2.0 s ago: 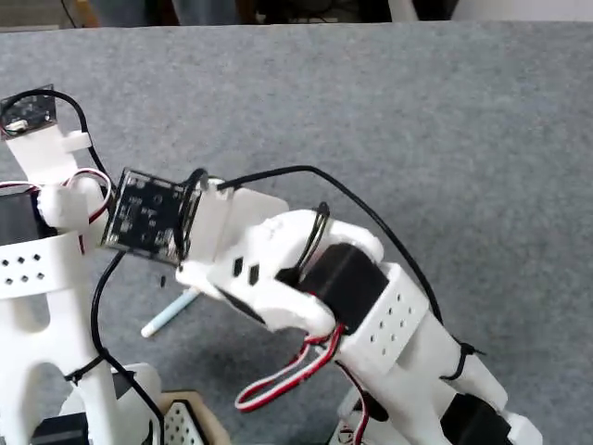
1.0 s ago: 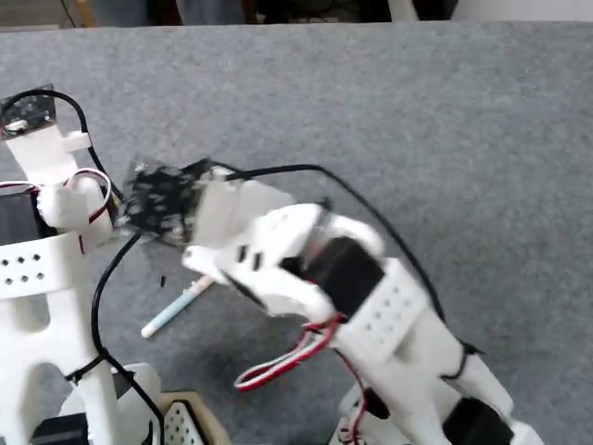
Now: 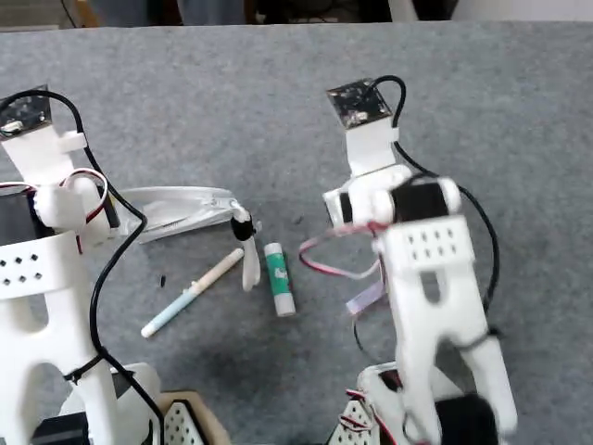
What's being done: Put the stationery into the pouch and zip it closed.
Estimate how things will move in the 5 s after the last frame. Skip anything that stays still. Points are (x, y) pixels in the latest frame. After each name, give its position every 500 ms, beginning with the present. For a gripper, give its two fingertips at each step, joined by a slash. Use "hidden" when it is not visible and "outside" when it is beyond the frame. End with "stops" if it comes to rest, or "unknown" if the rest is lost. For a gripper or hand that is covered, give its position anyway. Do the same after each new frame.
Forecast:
purple eraser: (371, 295) (371, 295) (371, 295) (371, 295) (371, 295) (370, 286) (367, 281) (363, 271) (368, 206) hidden hidden
right gripper: (339, 209)/(372, 199) (344, 237)/(385, 235) (357, 262)/(400, 258) (374, 282)/(419, 278) (379, 290)/(419, 290) (373, 275)/(404, 282) (370, 265)/(390, 272) (363, 252)/(382, 258) (365, 180)/(389, 187) (318, 133)/(343, 127) (256, 138)/(280, 126)

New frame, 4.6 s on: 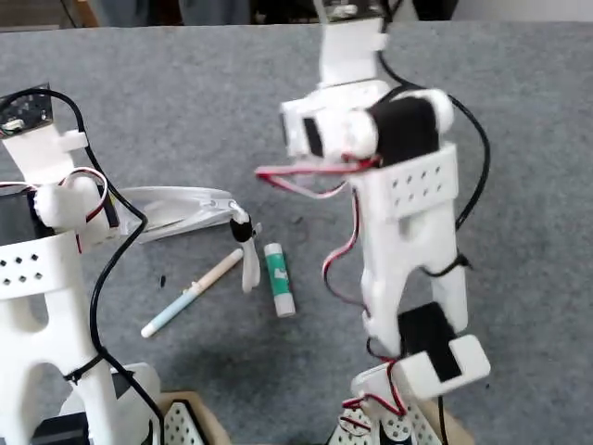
translucent white zipper pouch: (169, 213) (169, 213) (169, 213) (169, 213) (169, 213) (169, 213) (167, 212) (161, 209) (151, 207) (141, 204) (141, 204)
purple eraser: hidden hidden hidden (155, 175) (162, 203) (165, 210) hidden hidden hidden hidden hidden
left gripper: (108, 228)/(116, 225) (108, 228)/(116, 225) (108, 228)/(116, 225) (108, 228)/(116, 225) (108, 228)/(116, 225) (108, 228)/(116, 225) (107, 227)/(114, 225) (100, 226)/(107, 223) (90, 225)/(98, 222) (81, 224)/(88, 221) (81, 224)/(88, 221)
right gripper: (306, 125)/(331, 117) (244, 141)/(268, 128) (182, 158)/(205, 139) (134, 177)/(156, 154) (142, 208)/(160, 182) (148, 219)/(171, 187) (183, 185)/(216, 150) (241, 150)/(276, 126) (255, 204)/(286, 186) (269, 258)/(296, 247) (265, 260)/(294, 248)

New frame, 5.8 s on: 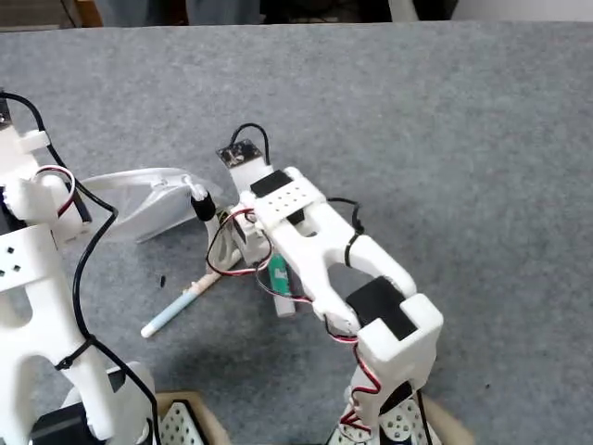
green and white glue stick: (279, 279) (280, 279) (279, 266) (274, 211) (246, 135) (181, 111) (136, 145) (182, 153) (228, 190) (169, 161) (128, 142)
right gripper: (259, 263)/(290, 250) (263, 261)/(288, 251) (262, 246)/(284, 238) (255, 187)/(279, 176) (225, 102)/(252, 87) (156, 75)/(185, 52) (105, 126)/(132, 94) (156, 127)/(185, 90) (201, 162)/(228, 135) (139, 138)/(165, 111) (97, 122)/(122, 97)

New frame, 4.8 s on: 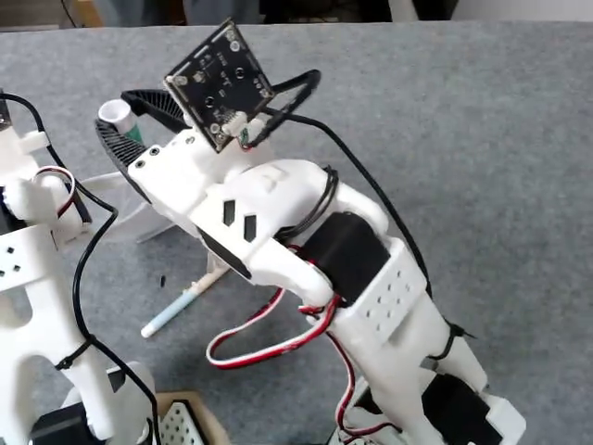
translucent white zipper pouch: (141, 204) (141, 203) (140, 201) (142, 201) (141, 202) (140, 202) (124, 198) (114, 196) stops
green and white glue stick: (130, 141) (127, 151) (131, 176) (140, 189) hidden hidden hidden hidden hidden hidden hidden
pastel blue and pink pen: (193, 293) (193, 293) (193, 293) (193, 293) (193, 293) (193, 293) (193, 293) (192, 292) (188, 289) (187, 271) (204, 247)
left gripper: (81, 224)/(88, 221) (81, 224)/(88, 221) (82, 224)/(90, 221) (84, 225)/(91, 221) (81, 225)/(89, 222) (80, 225)/(87, 222) (66, 227)/(73, 223) (59, 227)/(65, 223) stops
right gripper: (97, 121)/(123, 95) (100, 127)/(125, 105) (117, 150)/(144, 128) (147, 181)/(176, 149) (190, 187)/(221, 157) (268, 243)/(294, 217) (245, 268)/(266, 241) (224, 282)/(242, 255) (216, 283)/(228, 258) (229, 275)/(234, 256) (253, 264)/(258, 246)

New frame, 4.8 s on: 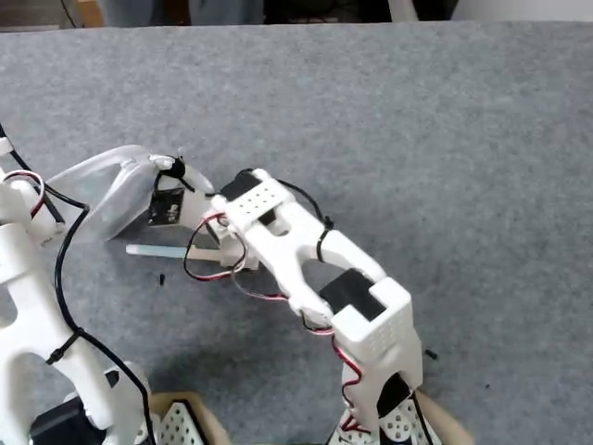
translucent white zipper pouch: (110, 192) (114, 192) (113, 192) (112, 193) (112, 193) (112, 192) (110, 191) (111, 192) (112, 193) (112, 193) (146, 204)
pastel blue and pink pen: (189, 253) (221, 239) (282, 248) (295, 253) (296, 253) (296, 253) (296, 253) (296, 252) hidden hidden hidden
left gripper: (57, 226)/(63, 222) (57, 226)/(63, 222) (57, 226)/(63, 222) (57, 226)/(63, 222) (57, 226)/(63, 222) (56, 226)/(63, 222) (56, 226)/(62, 222) (56, 226)/(63, 222) (57, 226)/(63, 222) (57, 226)/(63, 222) (86, 231)/(94, 229)
right gripper: (241, 268)/(244, 250) (268, 260)/(274, 242) (328, 276)/(334, 257) (343, 277)/(353, 252) (304, 260)/(319, 236) (263, 243)/(281, 221) (250, 242)/(270, 221) (249, 242)/(263, 225) (255, 238)/(265, 223) (260, 231)/(271, 215) (273, 177)/(287, 162)

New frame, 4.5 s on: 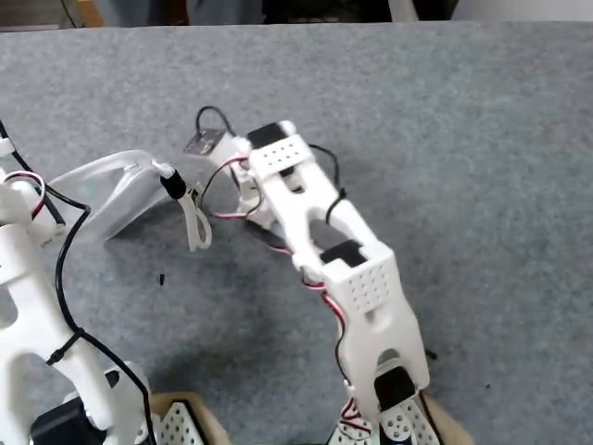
translucent white zipper pouch: (112, 193) (146, 204) (180, 215) (174, 214) (169, 212) stops
pastel blue and pink pen: hidden hidden (324, 159) (283, 115) (231, 104) (210, 135) (199, 174) (188, 213) hidden hidden hidden
left gripper: (57, 226)/(63, 222) (86, 231)/(94, 229) (116, 236)/(124, 235) (113, 234)/(121, 231) (110, 228)/(117, 225) stops
right gripper: (260, 231)/(271, 215) (273, 177)/(287, 162) (285, 123)/(303, 108) (252, 67)/(275, 54) (208, 50)/(236, 38) (189, 91)/(214, 76) (176, 144)/(198, 127) (164, 197)/(182, 177) (170, 222)/(189, 198) (176, 207)/(202, 180) (175, 196)/(200, 174)

